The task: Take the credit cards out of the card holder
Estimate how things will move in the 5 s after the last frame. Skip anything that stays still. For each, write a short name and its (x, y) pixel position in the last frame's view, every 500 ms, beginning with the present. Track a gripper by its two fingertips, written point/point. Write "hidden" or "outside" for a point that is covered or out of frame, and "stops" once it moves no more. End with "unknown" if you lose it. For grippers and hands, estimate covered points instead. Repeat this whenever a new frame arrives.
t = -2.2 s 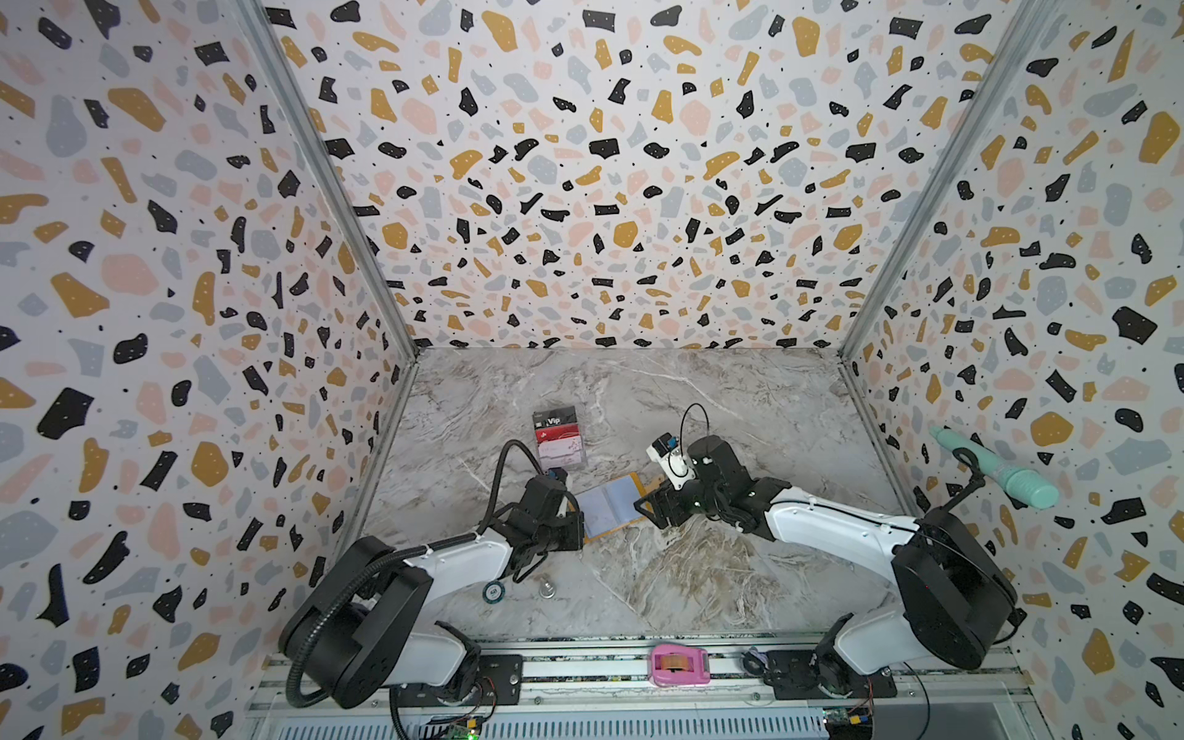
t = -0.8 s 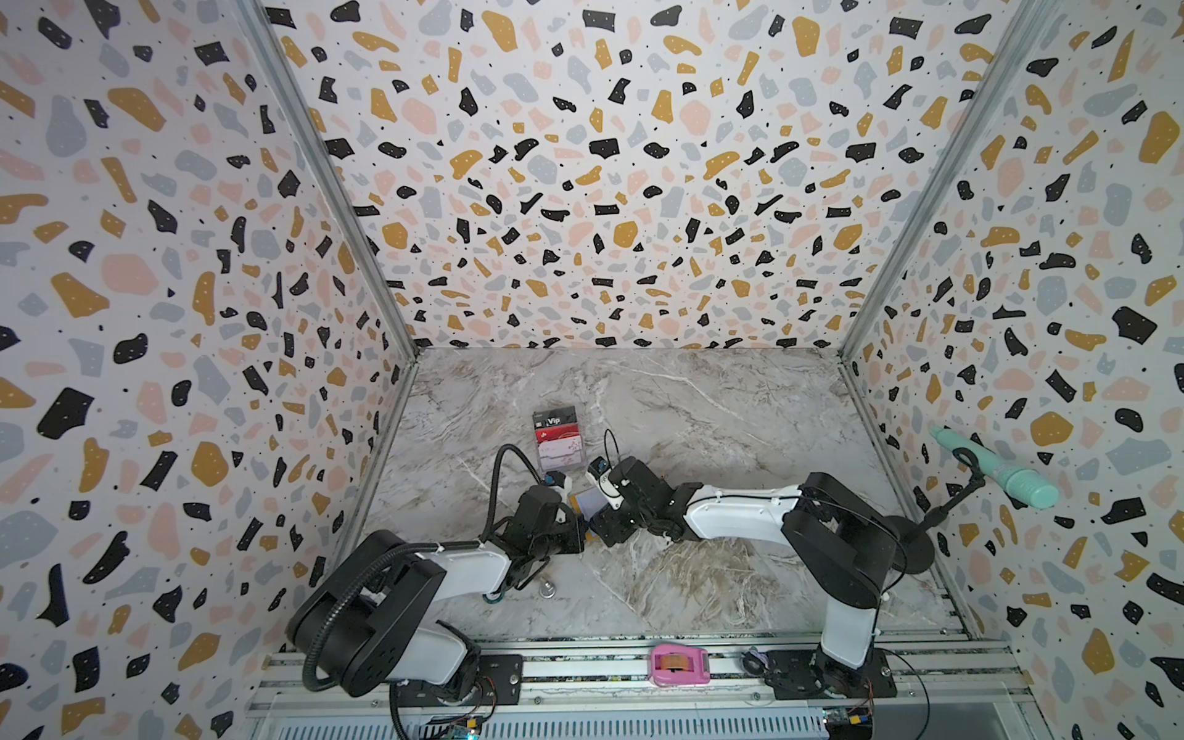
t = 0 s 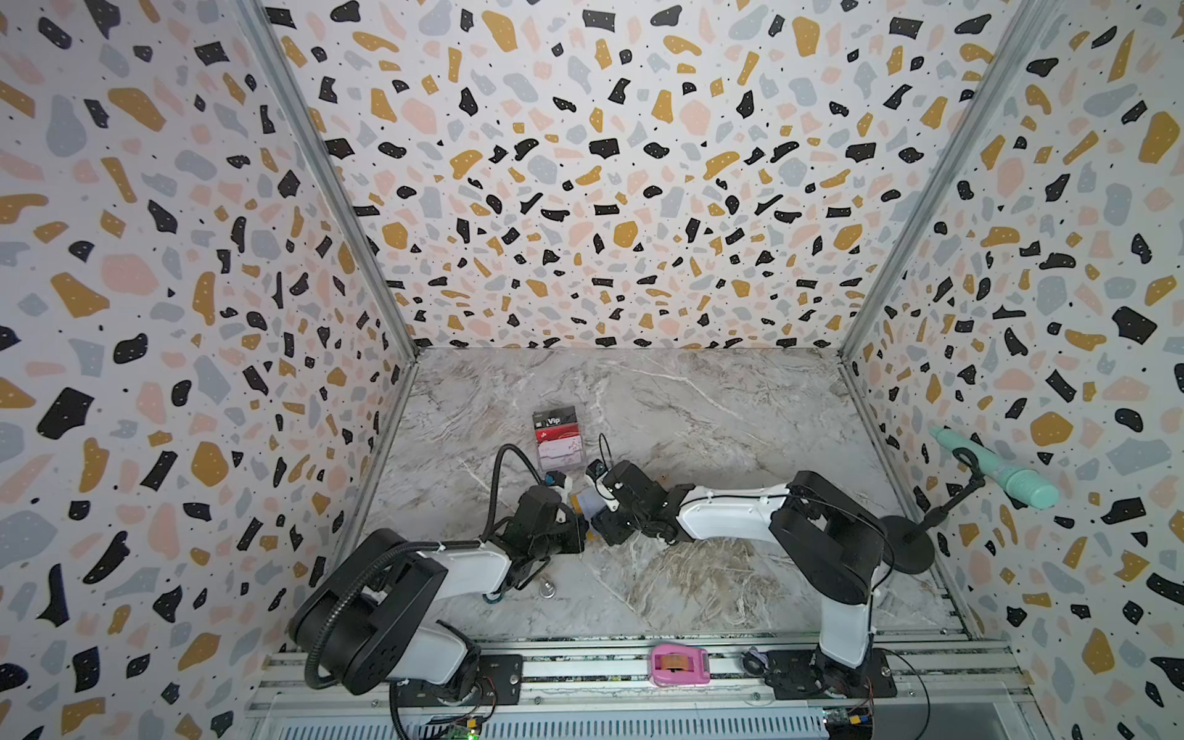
robot's right gripper: (592, 522)/(614, 504) (595, 518)/(613, 503) (598, 514)/(616, 501) (618, 503)/(635, 493) (634, 499)/(650, 490) (646, 495)/(661, 488) (617, 494)/(630, 486) (602, 518)/(613, 513) (599, 516)/(609, 511) stops

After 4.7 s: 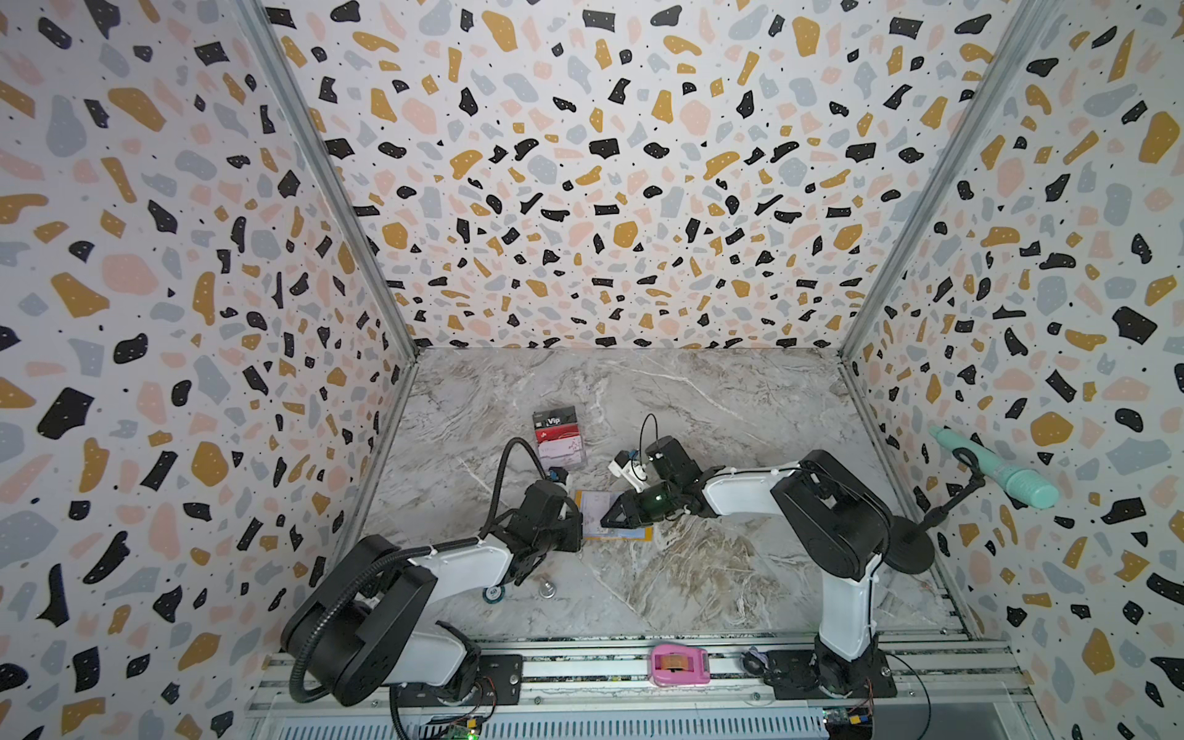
pale pink credit card: (598, 512) (596, 511) (594, 509) (594, 509) (594, 509) (597, 507) (602, 505) (608, 504) (610, 503) (614, 502) (622, 499)
robot's right gripper: (601, 522)/(607, 522) (599, 515)/(605, 517) (598, 512)/(604, 514) (596, 515)/(601, 518) (592, 513)/(597, 516) (596, 513)/(600, 515) (604, 508)/(608, 511) (612, 506)/(615, 508) (617, 506)/(618, 507) (622, 508)/(623, 508) (633, 508)/(633, 508)

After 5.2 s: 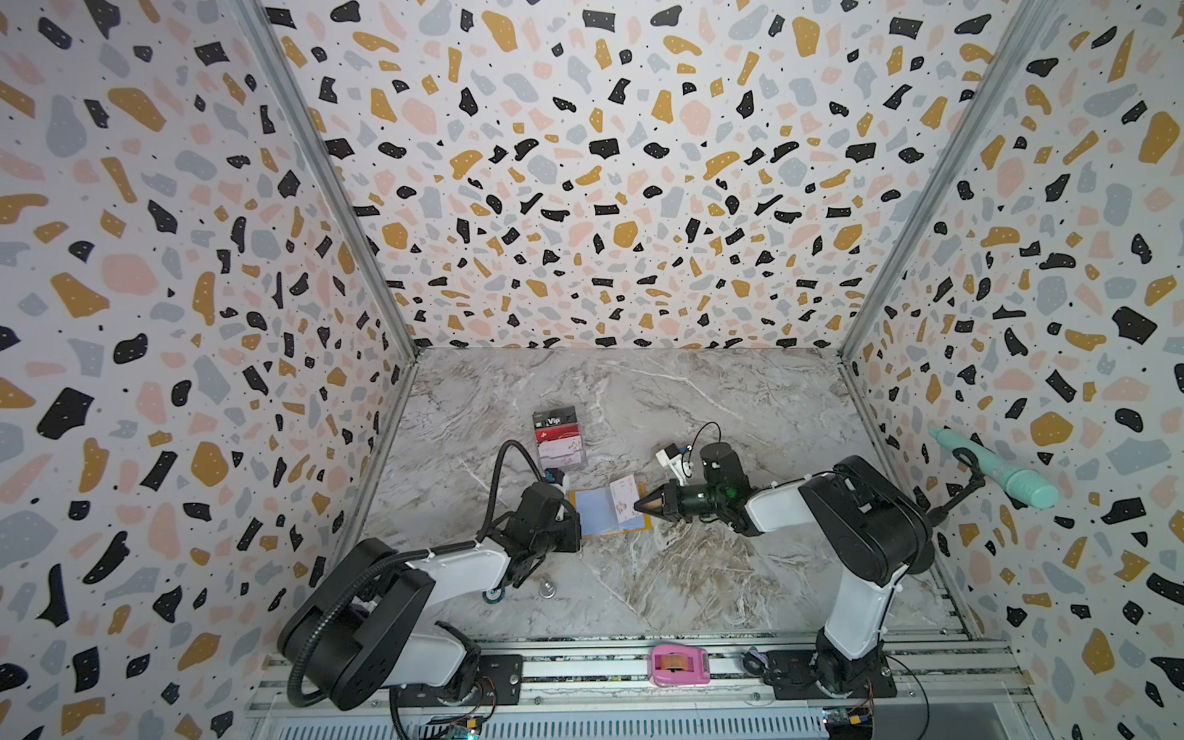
pale pink credit card: (625, 498) (628, 495) (631, 493) (633, 498) (633, 509) (631, 512) (625, 494) (619, 470) (613, 458) (608, 455) (603, 451)
robot's left gripper: (576, 521)/(580, 521) (569, 518)/(587, 520) (582, 494)/(604, 500) (598, 487)/(616, 501) (619, 502)/(624, 508) (624, 510)/(627, 514) (627, 505)/(627, 505) (616, 472)/(616, 472) (600, 459)/(600, 459) stops
robot's right gripper: (637, 504)/(637, 504) (644, 497)/(644, 497) (649, 496)/(649, 496) (653, 505)/(653, 505) (648, 517)/(648, 516) (647, 519)/(647, 519) (648, 525)/(647, 513) (650, 499)/(648, 480) (631, 478)/(629, 468) (622, 462)/(620, 457) (621, 460)/(620, 460)

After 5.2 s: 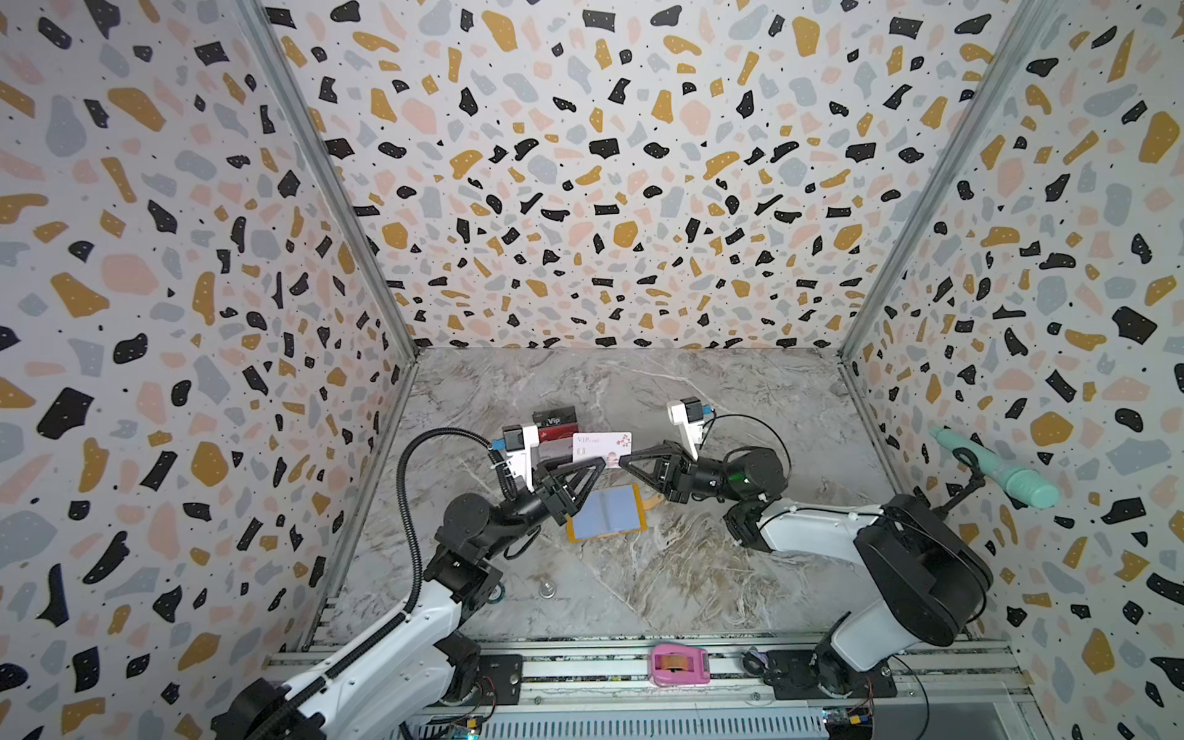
pale pink credit card: (601, 450) (610, 477) (620, 505) (621, 516) (620, 522) (616, 517) (612, 509) (602, 496) (567, 460) (564, 450) (561, 447)
robot's left gripper: (592, 457)/(600, 465) (593, 454)/(609, 468) (605, 486)/(615, 502) (609, 504)/(614, 517) (612, 517)/(613, 523) (613, 519)/(613, 520) (612, 515)/(612, 515) (592, 489)/(592, 489) (568, 448)/(568, 448) (559, 445)/(559, 445) (556, 439)/(556, 439)
robot's right gripper: (621, 460)/(621, 460) (631, 483)/(631, 483) (638, 510)/(638, 509) (641, 519)/(641, 519) (639, 521)/(639, 521) (639, 521)/(639, 521) (638, 521)/(638, 515) (651, 517)/(660, 488) (657, 501)/(674, 475) stops

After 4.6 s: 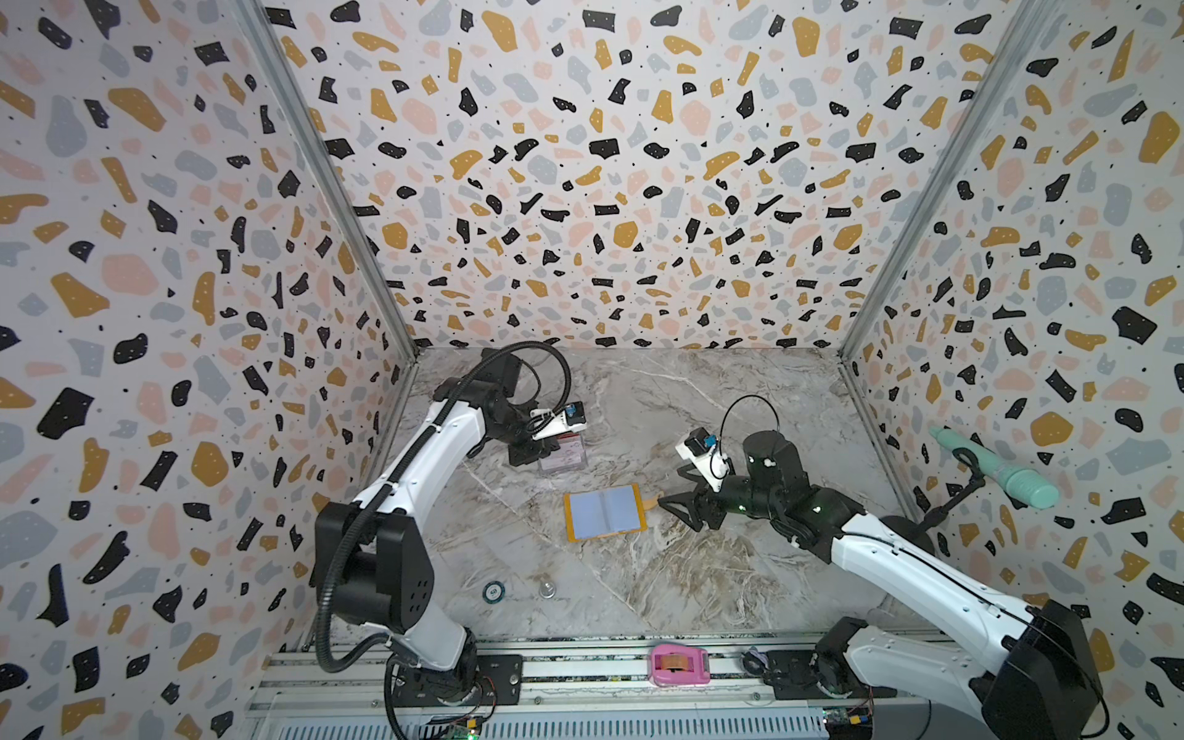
robot's left gripper: (557, 446)/(557, 446) (555, 436)/(555, 436) (554, 435)/(554, 435) (556, 440)/(556, 440) (556, 442)/(556, 442) (559, 447)/(559, 447) (561, 445)/(561, 447) (559, 440)/(561, 445) (557, 424)/(560, 432) (542, 406)/(549, 419) (498, 419)/(528, 436)
robot's right gripper: (658, 502)/(676, 475) (658, 507)/(675, 478) (655, 511)/(672, 481) (654, 515)/(671, 485) (653, 519)/(670, 487) (653, 519)/(670, 488) (654, 517)/(672, 486) (655, 516)/(673, 485) (655, 514)/(675, 484) (662, 491)/(692, 460) (708, 435)/(753, 418)

